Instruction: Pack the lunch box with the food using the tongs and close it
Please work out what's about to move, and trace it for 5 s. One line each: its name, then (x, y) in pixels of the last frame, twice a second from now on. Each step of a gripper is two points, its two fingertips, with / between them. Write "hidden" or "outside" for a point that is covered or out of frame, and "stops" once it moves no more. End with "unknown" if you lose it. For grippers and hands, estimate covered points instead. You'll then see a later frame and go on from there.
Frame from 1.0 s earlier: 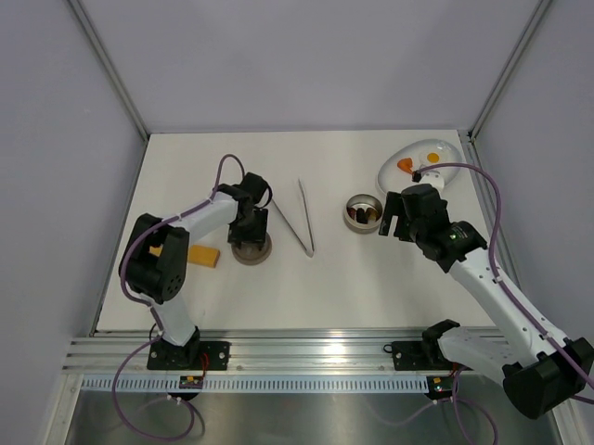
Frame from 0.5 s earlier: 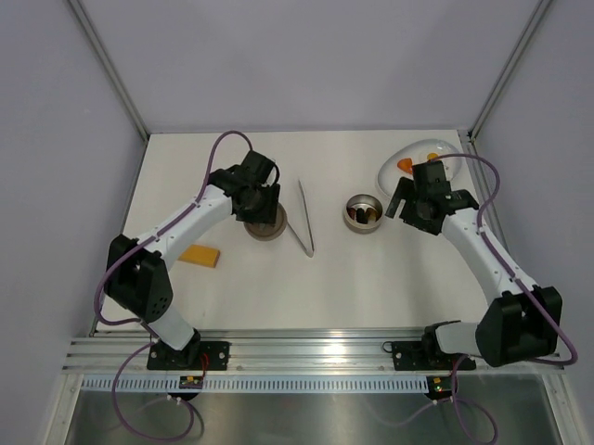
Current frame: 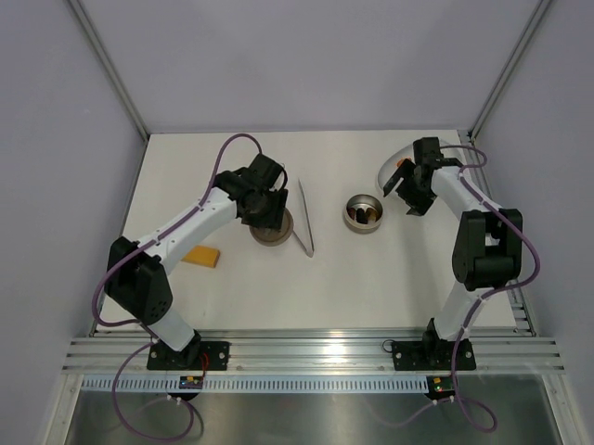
round brown lid: (272, 225) (277, 219) (303, 219) (335, 219) (356, 221) (362, 223) stops
round steel lunch box: (363, 213) (361, 215) (362, 224) (363, 231) stops
robot's left gripper: (262, 226)/(279, 228) (265, 221)/(282, 225) (286, 216)/(304, 221) (327, 217)/(344, 224) (345, 220)/(362, 227) (352, 221)/(368, 227) (356, 222)/(372, 228) (357, 222)/(372, 228) (354, 221)/(375, 228) (354, 222)/(373, 230) (353, 218)/(373, 225)
robot's right gripper: (386, 195)/(407, 212) (370, 193)/(389, 208) (361, 205)/(382, 218) (397, 187)/(421, 203) (424, 207)/(446, 227) (423, 209)/(445, 229) (421, 210)/(443, 230) (421, 210)/(443, 230) (421, 210)/(443, 230) (410, 210)/(431, 228) (393, 218)/(412, 232)

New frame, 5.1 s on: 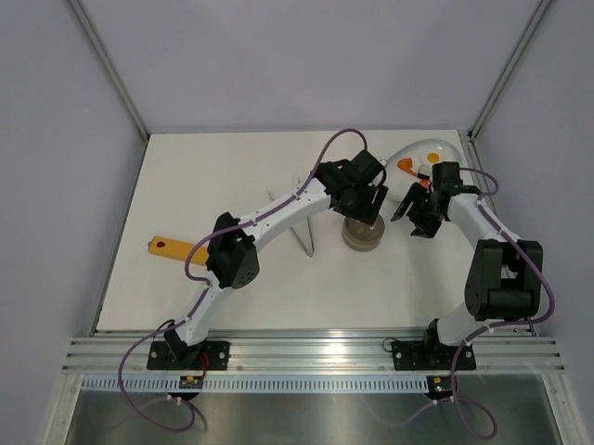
robot's left gripper: (353, 216)/(372, 224) (323, 215)/(344, 222) (297, 209)/(318, 211) (297, 213)/(318, 215) (293, 214)/(314, 215) (291, 214)/(312, 215) (290, 216)/(311, 217) (287, 215)/(309, 216) (286, 218)/(307, 219) (282, 216)/(304, 217) (250, 223)/(283, 226)
robot's right gripper: (393, 219)/(411, 232) (373, 212)/(395, 220) (352, 224)/(375, 228) (351, 225)/(374, 228) (353, 217)/(375, 220) (355, 226)/(377, 228) (353, 228)/(375, 229) (351, 211)/(376, 213) (350, 217)/(374, 219) (380, 187)/(412, 197) (405, 231)/(438, 245)

